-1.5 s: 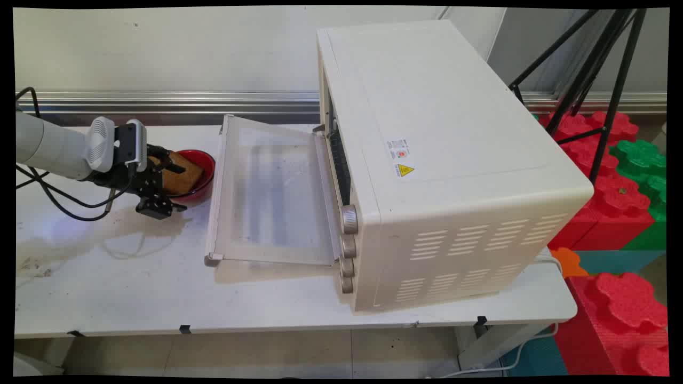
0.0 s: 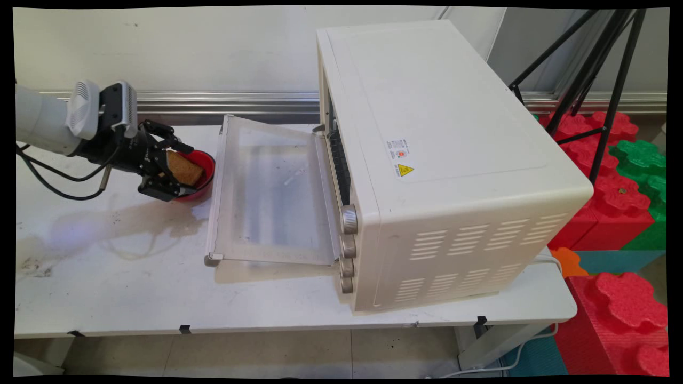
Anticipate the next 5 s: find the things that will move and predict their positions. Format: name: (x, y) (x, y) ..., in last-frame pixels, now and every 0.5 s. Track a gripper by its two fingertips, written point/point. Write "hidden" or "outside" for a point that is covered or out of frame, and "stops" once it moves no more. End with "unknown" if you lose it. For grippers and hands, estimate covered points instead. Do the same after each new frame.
glass oven door: (271, 192) (271, 192) (271, 192) (271, 192) (271, 192) (271, 192) (271, 191) (272, 188) (274, 181) (277, 173) (279, 169)
black robot gripper: (193, 148)/(195, 191) (196, 160)/(197, 198) (203, 174)/(204, 211) (210, 185)/(208, 220) (214, 203)/(212, 217) (216, 210)/(214, 215) (217, 205)/(215, 210) (220, 197)/(218, 202) (227, 185)/(226, 190) (235, 173)/(233, 178) (239, 165)/(238, 171)

